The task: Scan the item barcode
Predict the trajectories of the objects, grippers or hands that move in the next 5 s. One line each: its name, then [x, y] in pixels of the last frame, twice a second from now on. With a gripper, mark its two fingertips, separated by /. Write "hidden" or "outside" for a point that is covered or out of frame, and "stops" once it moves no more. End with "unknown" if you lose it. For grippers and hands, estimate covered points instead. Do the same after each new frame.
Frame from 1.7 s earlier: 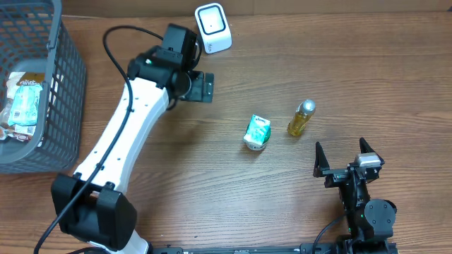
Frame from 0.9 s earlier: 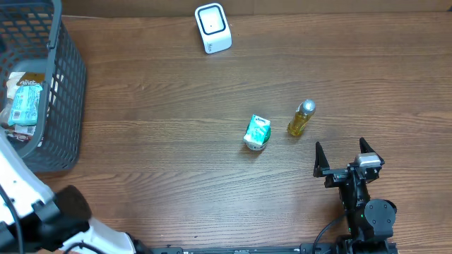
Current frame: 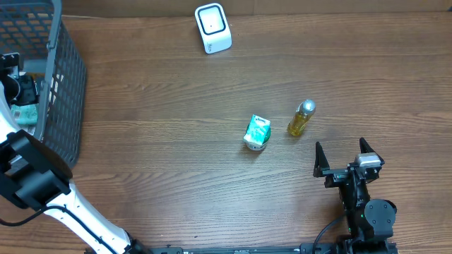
brown and cream snack pouch: [23, 107] [23, 107] [23, 107] [23, 107] [23, 108] [21, 102] hidden hidden hidden [208, 127] [192, 133]
flat teal packet: [25, 105] [25, 105] [25, 105] [25, 105] [25, 105] [24, 98] hidden hidden hidden [208, 130] [198, 134]
robot's left gripper: [10, 103]/[48, 96] [15, 106]/[52, 103] [11, 102]/[48, 102] [8, 103]/[45, 104] [20, 109]/[41, 109] [26, 105]/[38, 104] outside [55, 50]/[68, 46] [171, 97]/[180, 97] [196, 124]/[204, 125] [187, 133]/[204, 134]

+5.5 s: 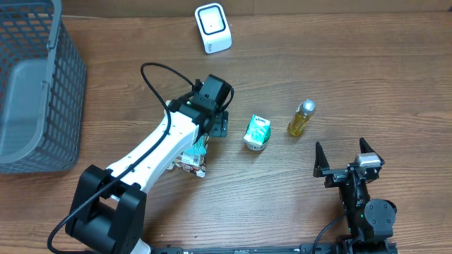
flat teal packet: [196, 135] [195, 135] [194, 135] [191, 137] [189, 138] stops
robot's left gripper: [187, 120]/[217, 123] [188, 129]/[198, 129] [192, 129]/[200, 129] [187, 140]/[197, 141] [182, 143]/[202, 144] [189, 128]/[205, 129] [180, 142]/[193, 142] [174, 141]/[189, 140] [177, 142]/[188, 141] [180, 144]/[191, 143] [179, 146]/[195, 145]

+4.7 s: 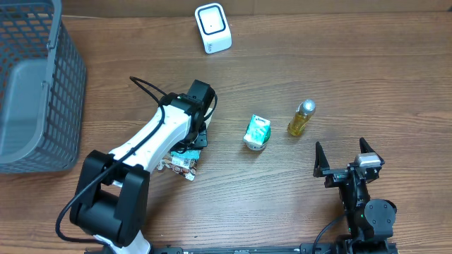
brown and cream snack pouch: [184, 140] [181, 142] [179, 143] [179, 143] [179, 143] [179, 143] [175, 145] stops
flat teal packet: [189, 138] [186, 140] [184, 141] [184, 141] [184, 141] [184, 142] [181, 143] [179, 143] [179, 143] [181, 143] [186, 143]
robot's left gripper: [180, 146]/[192, 145] [176, 147]/[196, 147] [172, 137]/[198, 137] [172, 152]/[190, 153] [172, 152]/[190, 152] [169, 154]/[186, 154] [166, 153]/[198, 155] [157, 124]/[192, 122] [149, 127]/[179, 125] [166, 145]/[180, 144] [181, 146]/[181, 146]

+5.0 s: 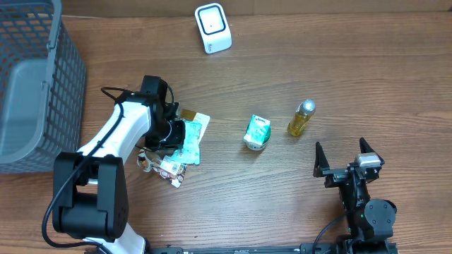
flat teal packet: [186, 143] [208, 140] [216, 145] stops
robot's left gripper: [181, 146]/[181, 146] [202, 141]/[202, 141] [202, 150]/[218, 148] [213, 150]/[219, 151] [209, 149]/[214, 149] [212, 151]/[216, 151] [210, 155]/[217, 156] [204, 155]/[222, 158] [207, 147]/[225, 149] [205, 163]/[219, 165] [201, 154]/[228, 156]

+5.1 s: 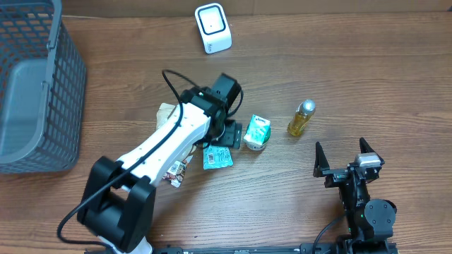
brown and cream snack pouch: [174, 144] [174, 144] [174, 144] [174, 144] [175, 143] [180, 141] stops
robot's left gripper: [206, 141]/[234, 144] [209, 137]/[226, 138] [203, 134]/[228, 135] [149, 123]/[172, 120] [131, 154]/[144, 150] [151, 159]/[164, 155] [143, 127]/[163, 122] [105, 100]/[144, 93] stops

